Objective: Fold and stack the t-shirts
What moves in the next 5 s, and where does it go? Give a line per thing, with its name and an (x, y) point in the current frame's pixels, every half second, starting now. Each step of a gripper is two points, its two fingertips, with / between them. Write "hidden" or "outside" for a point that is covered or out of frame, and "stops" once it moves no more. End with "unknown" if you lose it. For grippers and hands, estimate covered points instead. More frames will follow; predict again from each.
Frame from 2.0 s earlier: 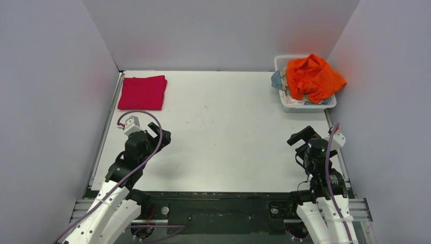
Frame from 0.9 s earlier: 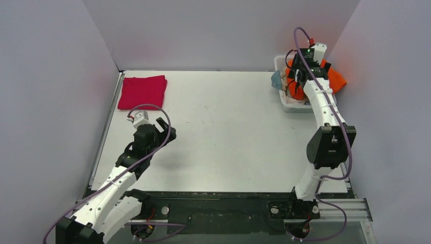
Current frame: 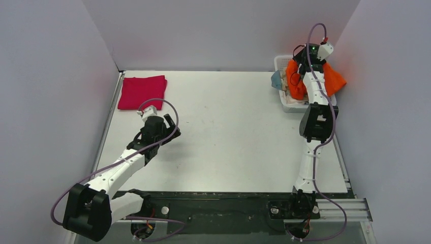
orange t-shirt: (314, 78) (314, 78) (311, 72) (292, 54) (246, 70) (216, 131) (229, 147) (231, 149) (231, 149) (234, 148) (236, 147)
left gripper: (166, 115)/(180, 132) (166, 114)/(180, 131) (165, 113)/(181, 129) (160, 115)/(177, 127) (149, 122)/(170, 131) (145, 129)/(166, 139) (155, 129)/(174, 142) (147, 126)/(166, 139) (144, 128)/(164, 141) (148, 126)/(168, 138) (172, 123)/(185, 137)
right gripper: (296, 59)/(317, 61) (302, 65)/(307, 65) (303, 43)/(306, 41) (302, 14)/(305, 11) (253, 21)/(256, 19) (221, 96)/(227, 95) (238, 135)/(253, 136) (186, 169)/(201, 163) (190, 173)/(202, 168) (209, 164)/(213, 163) (245, 141)/(248, 139)

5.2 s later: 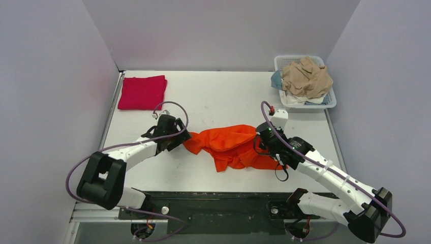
orange t-shirt: (236, 146) (236, 144) (214, 99) (204, 103) (203, 109) (213, 74) (216, 66) (221, 109) (224, 123) (224, 129) (223, 131)
left gripper: (181, 121)/(191, 137) (183, 126)/(186, 128) (137, 63)/(139, 66) (94, 46)/(97, 49) (138, 37)/(140, 41) (165, 35)/(168, 38) (171, 76)/(174, 79) (182, 136)/(185, 138) (184, 157)/(186, 160) (183, 154)/(189, 163) (183, 140)/(194, 159)
right gripper: (258, 133)/(260, 131) (263, 127)/(265, 124) (292, 81)/(294, 78) (304, 74)/(307, 71) (285, 54)/(287, 51) (269, 41)/(271, 39) (265, 73)/(267, 71) (270, 128)/(273, 128) (272, 151)/(275, 151) (267, 156)/(275, 158) (258, 151)/(274, 156)

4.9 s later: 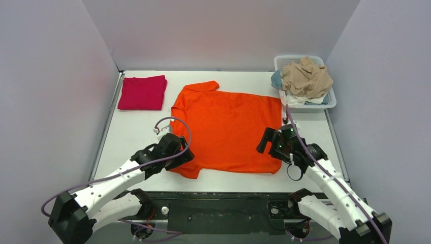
orange t-shirt: (224, 131) (222, 133) (222, 133) (222, 133) (222, 132) (223, 134) (223, 134) (223, 134) (223, 142) (222, 152) (222, 152)
left gripper: (183, 138)/(194, 157) (185, 154)/(192, 174) (188, 132)/(197, 154) (185, 130)/(191, 149) (184, 127)/(191, 146) (181, 124)/(189, 144) (185, 93)/(192, 112) (192, 74)/(198, 92) (189, 92)/(195, 111) (183, 111)/(189, 131) (190, 100)/(196, 114)
right gripper: (259, 150)/(275, 156) (253, 152)/(269, 158) (263, 160)/(278, 165) (274, 164)/(283, 170) (275, 157)/(282, 160) (267, 148)/(283, 154) (249, 118)/(270, 124) (242, 109)/(261, 114) (238, 126)/(257, 130) (237, 146)/(256, 147) (242, 141)/(261, 143)

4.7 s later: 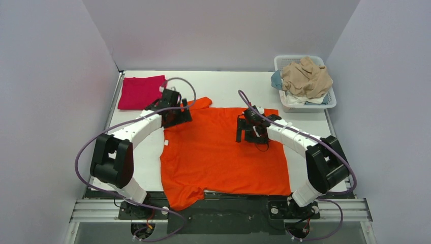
orange t-shirt: (222, 152) (222, 152) (222, 152) (222, 153) (224, 161) stops
left gripper: (185, 100)/(191, 120) (193, 100)/(199, 110) (202, 100)/(206, 101) (197, 105)/(201, 105) (202, 159)/(209, 159) (191, 134)/(196, 149) (180, 154)/(190, 157) (172, 169)/(187, 162) (170, 165)/(187, 159) stops
right gripper: (238, 142)/(257, 143) (245, 141)/(263, 143) (251, 140)/(269, 143) (254, 142)/(272, 145) (255, 148)/(273, 151) (252, 139)/(270, 143) (250, 133)/(269, 138) (248, 129)/(268, 135) stops

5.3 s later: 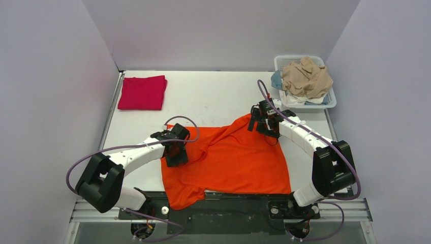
orange t-shirt: (225, 161) (225, 161) (225, 161) (225, 161) (222, 156) (217, 140) (213, 127) (213, 127) (213, 127) (213, 128) (214, 131)
left gripper: (171, 166)/(187, 161) (174, 166)/(187, 162) (178, 161)/(186, 159) (182, 149)/(185, 147) (183, 113)/(186, 111) (186, 78)/(190, 80) (182, 79)/(189, 95) (169, 129)/(179, 139) (153, 182)/(167, 170) (160, 181)/(167, 174) (166, 180)/(170, 177)
right gripper: (250, 130)/(269, 135) (250, 131)/(269, 136) (251, 128)/(270, 133) (250, 122)/(269, 128) (246, 112)/(266, 118) (245, 105)/(265, 113) (246, 116)/(266, 122) (249, 143)/(267, 148) (261, 163)/(276, 170) (265, 165)/(273, 170) (269, 167)/(272, 169)

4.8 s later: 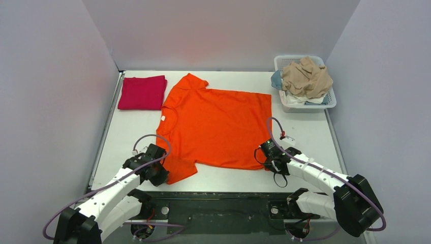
orange t-shirt: (213, 129) (216, 134) (218, 133) (218, 127) (218, 123) (218, 123) (218, 124) (218, 135) (218, 146) stops
left gripper: (164, 181)/(167, 178) (170, 179)/(174, 176) (174, 159)/(177, 156) (173, 133)/(176, 130) (172, 120)/(175, 117) (173, 94)/(181, 107) (171, 94)/(181, 114) (168, 119)/(179, 138) (165, 141)/(176, 159) (177, 91)/(186, 111) (180, 88)/(191, 96)
right gripper: (267, 167)/(271, 169) (271, 167)/(274, 169) (271, 155)/(274, 157) (271, 140)/(274, 142) (272, 136)/(275, 138) (267, 130)/(280, 138) (259, 126)/(275, 135) (256, 142)/(274, 150) (255, 157)/(273, 165) (262, 130)/(280, 139) (264, 117)/(280, 125)

